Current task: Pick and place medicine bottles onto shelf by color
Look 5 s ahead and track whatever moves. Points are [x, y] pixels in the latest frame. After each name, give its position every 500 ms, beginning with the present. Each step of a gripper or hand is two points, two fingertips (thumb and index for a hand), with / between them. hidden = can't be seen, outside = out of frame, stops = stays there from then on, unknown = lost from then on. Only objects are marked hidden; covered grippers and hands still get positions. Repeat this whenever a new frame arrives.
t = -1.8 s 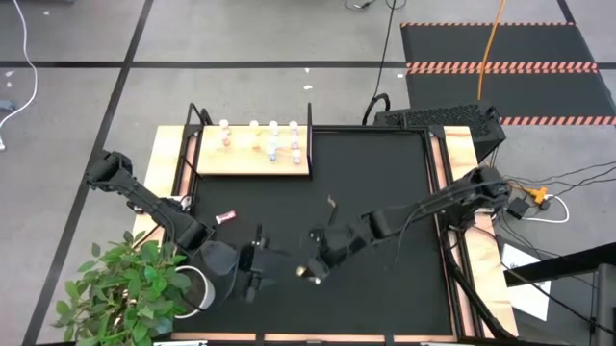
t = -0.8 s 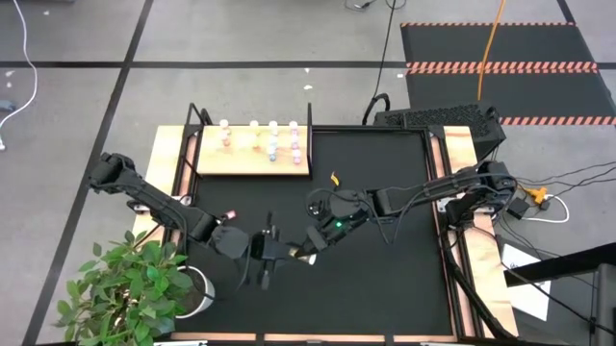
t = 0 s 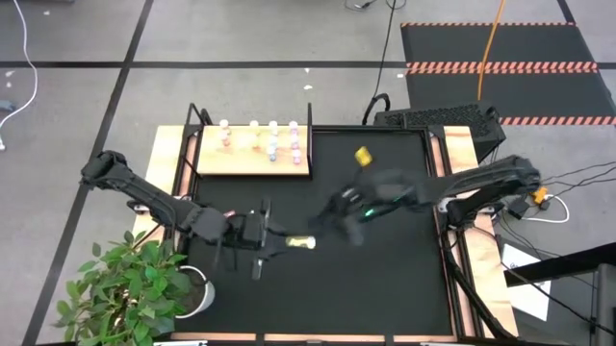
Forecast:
yellow medicine bottle: [300, 242] [307, 194] [330, 185] [337, 185] [343, 186] [345, 187] [344, 189] [336, 203] [334, 189] [333, 179] [333, 177]
left gripper: [294, 236]/[292, 248] [304, 193]/[307, 204] [324, 187]/[328, 196] [331, 187]/[335, 197] [337, 187]/[342, 197] [339, 186]/[344, 197] [338, 184]/[343, 200] [321, 154]/[321, 182] [327, 162]/[329, 188] [335, 169]/[336, 192] [338, 167]/[337, 189]
right gripper: [308, 223]/[319, 237] [334, 184]/[337, 207] [339, 175]/[346, 193] [341, 176]/[346, 194] [342, 178]/[346, 196] [343, 181]/[345, 196] [341, 188]/[344, 198] [336, 202]/[338, 210] [333, 187]/[334, 195] [330, 176]/[330, 183] [331, 174]/[331, 182]

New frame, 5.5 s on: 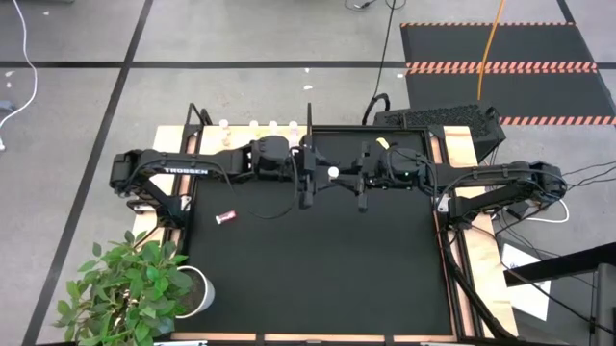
yellow medicine bottle: [333, 175] [333, 173] [329, 168] [316, 157] [287, 156] [258, 155] [246, 151] [248, 148] stops
left gripper: [340, 164]/[338, 185] [339, 167]/[337, 177] [333, 162]/[333, 171] [317, 151]/[320, 159] [289, 149]/[294, 156] [261, 148]/[268, 154] [248, 143]/[253, 148] [248, 141]/[254, 145] [250, 143]/[256, 147] [249, 142]/[259, 149] [246, 138]/[258, 148]
right gripper: [331, 172]/[331, 181] [331, 171]/[331, 180] [332, 167]/[330, 179] [336, 156]/[329, 173] [341, 151]/[334, 166] [346, 145]/[339, 159] [348, 141]/[340, 156] [347, 140]/[339, 154] [346, 140]/[339, 154] [346, 140]/[339, 154] [348, 137]/[341, 148]

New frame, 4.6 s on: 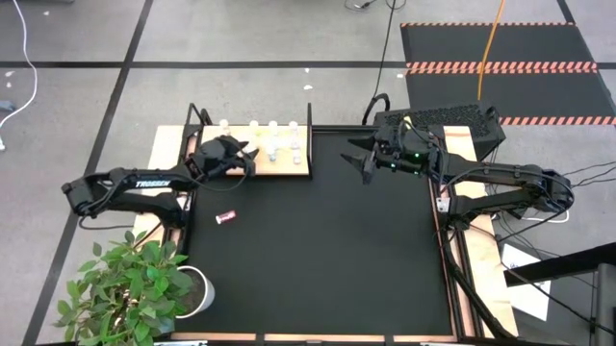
left gripper: [249, 141]/[260, 149] [246, 137]/[258, 147] [236, 136]/[249, 147] [224, 142]/[236, 153] [209, 167]/[220, 179] [204, 168]/[215, 180] stops
right gripper: [346, 140]/[339, 154] [349, 136]/[341, 147] [343, 135]/[337, 147] [325, 143]/[322, 158] [274, 178]/[274, 197] [243, 194]/[245, 212] [235, 201]/[237, 217] [232, 204]/[234, 217] [234, 206]/[236, 217] [232, 210]/[233, 228] [231, 211]/[231, 224]

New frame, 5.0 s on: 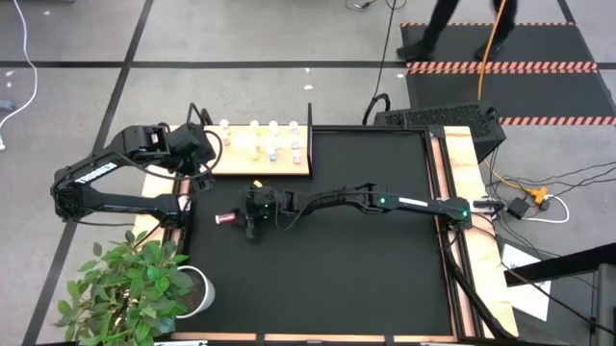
red medicine bottle: [225, 218] [225, 218] [233, 229] [238, 236] [238, 236] [239, 231] [233, 220] [244, 157] [258, 129] stops
left gripper: [204, 168]/[215, 180] [204, 156]/[216, 172] [208, 136]/[219, 155] [218, 130]/[228, 150] [224, 134]/[233, 155] [222, 132]/[230, 154] [207, 124]/[217, 147] [211, 110]/[215, 140] [245, 123]/[247, 156] [253, 120]/[255, 150] [258, 116]/[259, 143]
right gripper: [231, 211]/[231, 224] [230, 212]/[232, 220] [240, 220]/[240, 230] [239, 225]/[243, 239] [236, 228]/[241, 240] [242, 224]/[246, 233] [239, 212]/[243, 220] [247, 151]/[250, 161] [263, 124]/[267, 136] [264, 121]/[268, 132] [265, 119]/[269, 130]
human hand: outside outside outside [218, 27]/[223, 32] [90, 36]/[98, 42] outside outside outside outside outside outside

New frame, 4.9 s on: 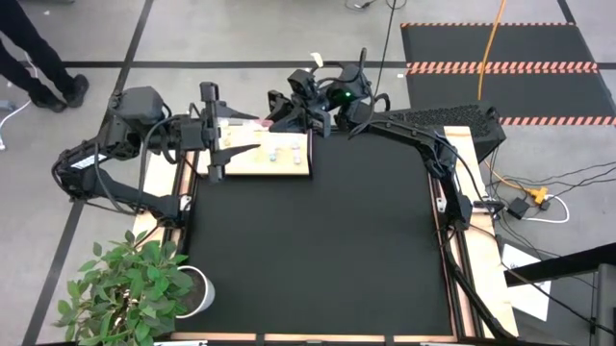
red medicine bottle: [259, 125] [261, 123] [262, 124] [262, 125] [261, 124] [261, 125] [260, 120] [255, 123] [250, 129] [244, 135] [231, 148]
left gripper: [260, 118]/[261, 145] [251, 110]/[253, 136] [254, 114]/[255, 141] [256, 114]/[257, 140] [256, 115]/[257, 134] [257, 117]/[257, 132] [256, 111]/[257, 126] [252, 116]/[255, 129] [248, 124]/[253, 135] [244, 132]/[250, 140] [230, 144]/[237, 152]
right gripper: [265, 119]/[269, 130] [269, 118]/[272, 129] [269, 119]/[273, 129] [269, 119]/[273, 130] [269, 118]/[273, 129] [269, 120]/[272, 131] [270, 114]/[269, 133] [293, 112]/[291, 131] [321, 112]/[318, 127] [348, 112]/[346, 124] [361, 128]/[362, 135]

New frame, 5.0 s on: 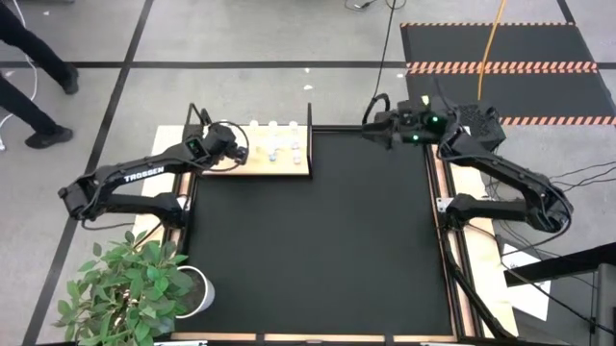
left gripper: [230, 144]/[237, 152] [219, 148]/[227, 156] [217, 145]/[230, 158] [216, 144]/[230, 156] [220, 136]/[233, 150] [249, 117]/[256, 131] [281, 145]/[281, 148] [268, 175]/[268, 177] [256, 199]/[256, 201] [250, 204]/[250, 206] [249, 204]/[249, 206]
right gripper: [361, 128]/[362, 135] [370, 110]/[370, 117] [370, 110]/[370, 117] [370, 110]/[370, 117] [366, 114]/[366, 121] [355, 139]/[356, 145] [369, 170]/[369, 172] [373, 185]/[373, 186] [378, 197]/[378, 199] [385, 199]/[385, 201] [387, 198]/[387, 200]

